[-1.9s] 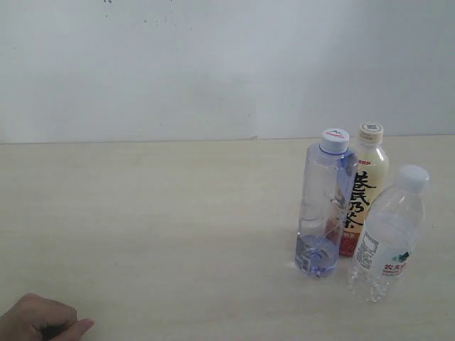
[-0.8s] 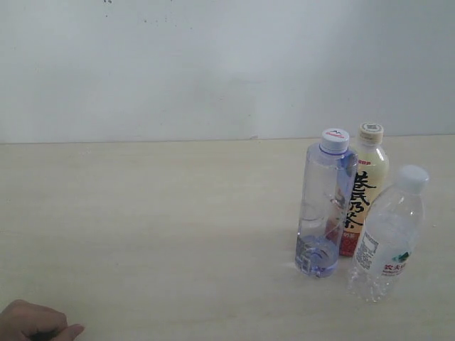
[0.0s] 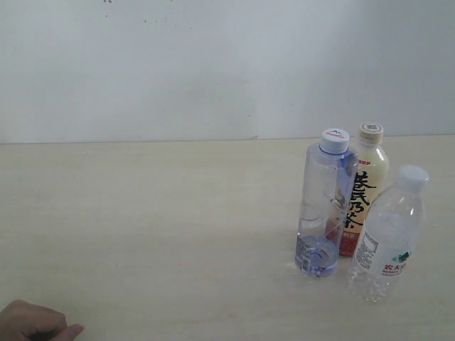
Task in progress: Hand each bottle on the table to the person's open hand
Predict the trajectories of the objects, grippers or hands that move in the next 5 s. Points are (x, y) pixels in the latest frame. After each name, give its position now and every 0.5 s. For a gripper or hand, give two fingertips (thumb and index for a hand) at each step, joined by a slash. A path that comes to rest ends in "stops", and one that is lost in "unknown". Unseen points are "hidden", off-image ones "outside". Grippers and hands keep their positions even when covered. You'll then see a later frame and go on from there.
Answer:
clear water bottle with white label: (389, 234) (389, 234) (389, 234) (389, 234) (391, 233) (388, 238) (337, 251) (258, 241) hidden hidden hidden
person's hand with yellow sleeve: (82, 327)/(60, 332) (82, 328)/(60, 332) (82, 329)/(60, 333) (82, 330)/(60, 333) (81, 331)/(60, 334) (93, 322)/(98, 291) (170, 314)/(207, 210) (244, 303)/(263, 218) outside outside outside
robot's right gripper: outside outside (387, 183)/(454, 165) (377, 179)/(442, 166) (391, 169)/(423, 165) (390, 161)/(421, 154) (332, 193)/(362, 179) (205, 159)/(236, 141) (228, 131)/(286, 114) (357, 147)/(432, 131) (306, 166)/(379, 144)

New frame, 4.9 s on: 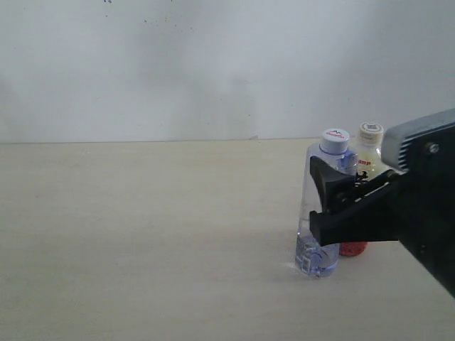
blue-tinted water bottle: (325, 203) (325, 203) (325, 203) (326, 203) (325, 203) (317, 200) (274, 184) (212, 185) (121, 222) hidden hidden
person's hand with yellow sleeve: outside outside (262, 281)/(245, 190) (260, 283)/(246, 188) (258, 283)/(245, 185) (255, 277)/(242, 182) (247, 259)/(236, 174) (235, 243)/(226, 180) (138, 277)/(134, 215) outside outside
robot's right gripper: (317, 161)/(393, 140) (306, 144)/(375, 129) (303, 143)/(365, 129) (297, 149)/(356, 133) (309, 142)/(354, 132) (313, 140)/(340, 133) (274, 104)/(301, 97) (182, 99)/(218, 87) (270, 52)/(328, 37) (370, 96)/(429, 83) (353, 134)/(407, 124)

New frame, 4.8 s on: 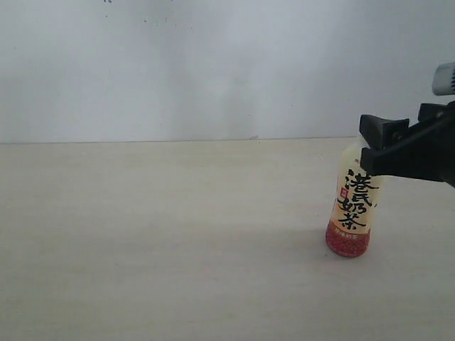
cream and red milk tea bottle: (358, 193) (358, 193) (358, 193) (345, 189) (271, 185) (225, 191) (88, 225) hidden hidden hidden hidden
person's hand with yellow sleeve: outside outside (275, 274)/(256, 192) (263, 265)/(248, 186) (252, 243)/(239, 176) (231, 237)/(219, 179) outside outside outside outside outside
robot's right gripper: (366, 122)/(423, 112) (344, 138)/(395, 128) (345, 132)/(390, 126) (354, 119)/(382, 114) (241, 101)/(272, 90) (206, 100)/(260, 87) (269, 51)/(332, 40) (425, 73)/(425, 73) (453, 65)/(453, 65) (452, 67)/(452, 67) outside

